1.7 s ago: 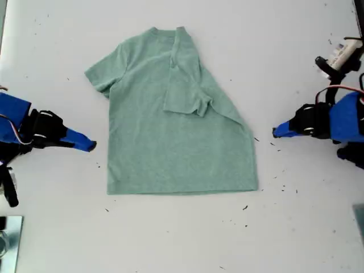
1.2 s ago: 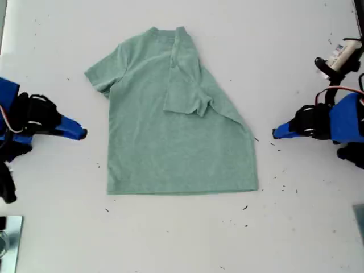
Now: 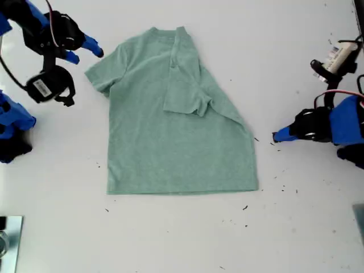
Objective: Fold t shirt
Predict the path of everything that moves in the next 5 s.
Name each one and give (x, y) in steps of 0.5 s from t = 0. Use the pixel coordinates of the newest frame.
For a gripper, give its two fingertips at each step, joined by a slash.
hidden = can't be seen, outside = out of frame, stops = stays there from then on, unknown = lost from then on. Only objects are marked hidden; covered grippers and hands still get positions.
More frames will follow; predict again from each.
green t-shirt: (172, 122) (172, 122) (173, 122) (175, 124) (180, 132) stops
robot's left gripper: (89, 59)/(103, 55) (95, 82)/(108, 80) (105, 76)/(106, 75) (143, 60)/(143, 60) (177, 104)/(177, 105) (173, 62)/(180, 63) (123, 101)/(123, 101) (95, 130)/(95, 130) stops
robot's right gripper: (279, 138)/(278, 137) (280, 139)/(278, 139) (280, 138)/(278, 138) (280, 138)/(278, 138) (280, 139)/(278, 138) (280, 141)/(278, 140) (280, 142)/(279, 142) (282, 144)/(280, 143) (281, 146)/(263, 149) (265, 157)/(245, 161) (257, 171)/(254, 171)

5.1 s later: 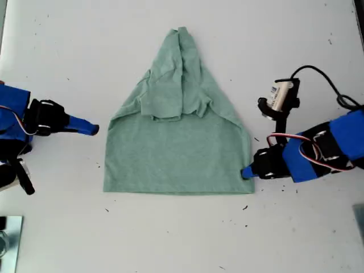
green t-shirt: (179, 133) (185, 138) (190, 143) (184, 143) (183, 142) (183, 142) (183, 142) (183, 142) (183, 142) (182, 142) (177, 144)
robot's left gripper: (95, 133)/(95, 133) (95, 134)/(95, 134) (95, 134)/(95, 134) (95, 135)/(95, 135) (95, 135)/(95, 135) (95, 135)/(95, 135) (89, 146)/(89, 146) (100, 178)/(101, 178) (116, 183)/(133, 185) (122, 180)/(135, 180) (122, 178)/(122, 178)
robot's right gripper: (256, 173)/(254, 173) (279, 167)/(277, 167) (245, 173)/(244, 173) (214, 184)/(212, 184) (225, 192)/(207, 204) (278, 147)/(275, 148) (287, 140)/(286, 140) (286, 138)/(284, 138) stops

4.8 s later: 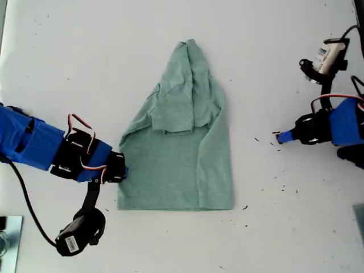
green t-shirt: (179, 143) (175, 145) (181, 145) (186, 143) (188, 143) (188, 143) (188, 143) (188, 143) (188, 143) (188, 143) (188, 149)
robot's left gripper: (125, 180)/(126, 180) (122, 178)/(122, 178) (162, 185)/(162, 185) (189, 185)/(195, 187) (175, 183)/(184, 188) (117, 165)/(124, 165) (92, 162)/(97, 162) (122, 183)/(138, 184) (149, 204)/(167, 208) (156, 206)/(173, 211) (165, 206)/(166, 207)
robot's right gripper: (284, 138)/(283, 138) (284, 138)/(283, 138) (284, 138)/(283, 138) (284, 139)/(283, 139) (284, 139)/(283, 139) (284, 139)/(283, 139) (285, 139)/(283, 139) (284, 147)/(271, 150) (249, 173)/(233, 179) (234, 179)/(219, 185) (226, 191)/(223, 193)

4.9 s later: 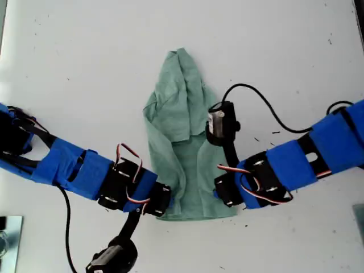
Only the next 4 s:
green t-shirt: (188, 145) (188, 173) (185, 201) (180, 172) (175, 145) (172, 127) (171, 121) stops
robot's left gripper: (165, 206)/(167, 207) (168, 237)/(168, 237) outside (163, 239)/(163, 240) (170, 155)/(175, 156) (115, 94)/(122, 86) (104, 105)/(108, 98) (97, 129)/(98, 129) (96, 145)/(100, 144)
robot's right gripper: (228, 190)/(223, 192) (227, 215)/(225, 216) (225, 231)/(223, 233) (204, 182)/(202, 184) (194, 124)/(187, 127) (203, 70)/(175, 79) (250, 59)/(227, 61) (287, 108)/(285, 108) (285, 111)/(282, 112)

